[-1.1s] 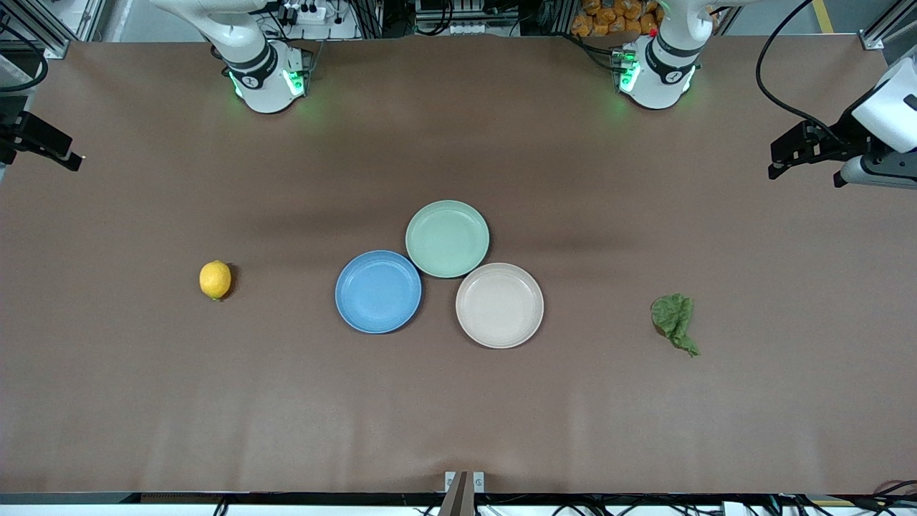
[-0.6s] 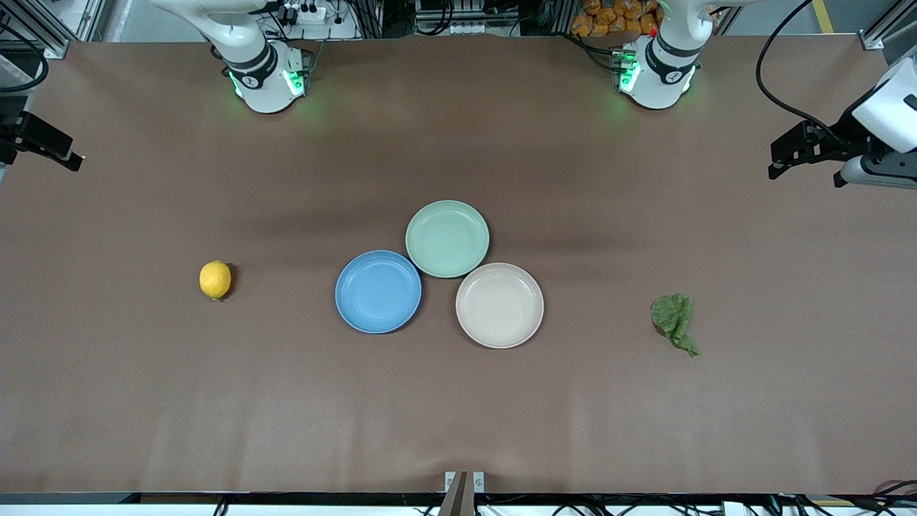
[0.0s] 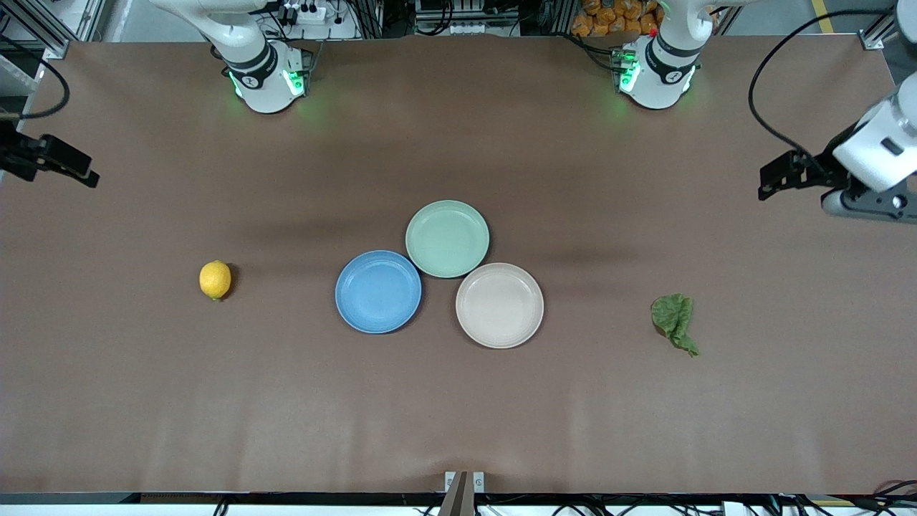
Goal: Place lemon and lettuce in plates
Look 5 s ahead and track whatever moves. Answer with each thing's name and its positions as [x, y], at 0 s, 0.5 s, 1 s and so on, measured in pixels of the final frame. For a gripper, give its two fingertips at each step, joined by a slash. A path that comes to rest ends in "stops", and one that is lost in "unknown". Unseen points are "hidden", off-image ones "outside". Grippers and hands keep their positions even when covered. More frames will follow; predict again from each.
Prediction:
yellow lemon: [215, 280] [215, 280] [215, 280] [215, 280] [215, 280] [214, 280] [210, 282] [227, 285] [290, 287] [355, 288] [366, 293]
green lettuce leaf: [675, 321] [675, 321] [675, 321] [675, 321] [675, 321] [675, 321] [682, 320] [691, 334] [659, 329] [624, 321] [570, 321]
robot's left gripper: [761, 198]/[818, 204] [733, 256]/[784, 260] [704, 308]/[749, 310] [683, 327]/[723, 325] [670, 329]/[709, 329] [660, 330]/[698, 330] [664, 331]/[683, 331] [677, 337]/[678, 337] [663, 334]/[665, 334] [608, 326]/[610, 325] [562, 321]/[564, 321]
robot's right gripper: [38, 177]/[95, 183] [89, 215]/[139, 220] [148, 242]/[190, 246] [179, 261]/[217, 262] [191, 269]/[228, 270] [201, 277]/[234, 278] [201, 279]/[225, 281] [215, 283]/[241, 282] [283, 277]/[308, 276] [346, 284]/[371, 286] [360, 294]/[384, 297]

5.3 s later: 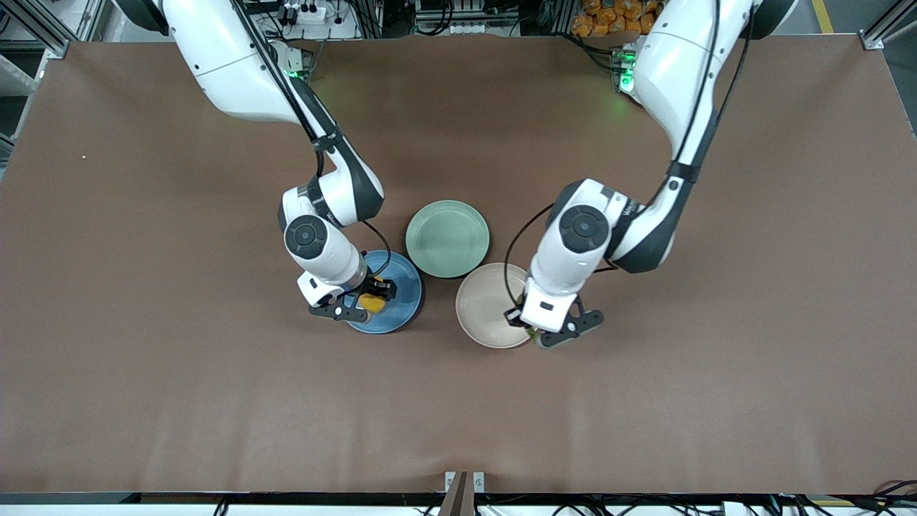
green lettuce leaf: [537, 321] [491, 315] stops
robot's left gripper: [526, 324]/[527, 323] [481, 322]/[491, 318] [478, 326]/[513, 312] [543, 339]/[581, 323] [611, 343]/[649, 327] [655, 318]/[695, 304] [680, 264]/[720, 252] [715, 248]/[760, 238] [751, 236]/[807, 231] [766, 199]/[829, 199] [759, 194]/[820, 195]
robot's right gripper: [361, 293]/[387, 297] [356, 296]/[392, 301] [298, 287]/[337, 293] [216, 286]/[256, 290] [158, 269]/[201, 269] [115, 222]/[163, 224] [62, 203]/[116, 206] [23, 189]/[82, 193] [12, 185]/[73, 188] stops

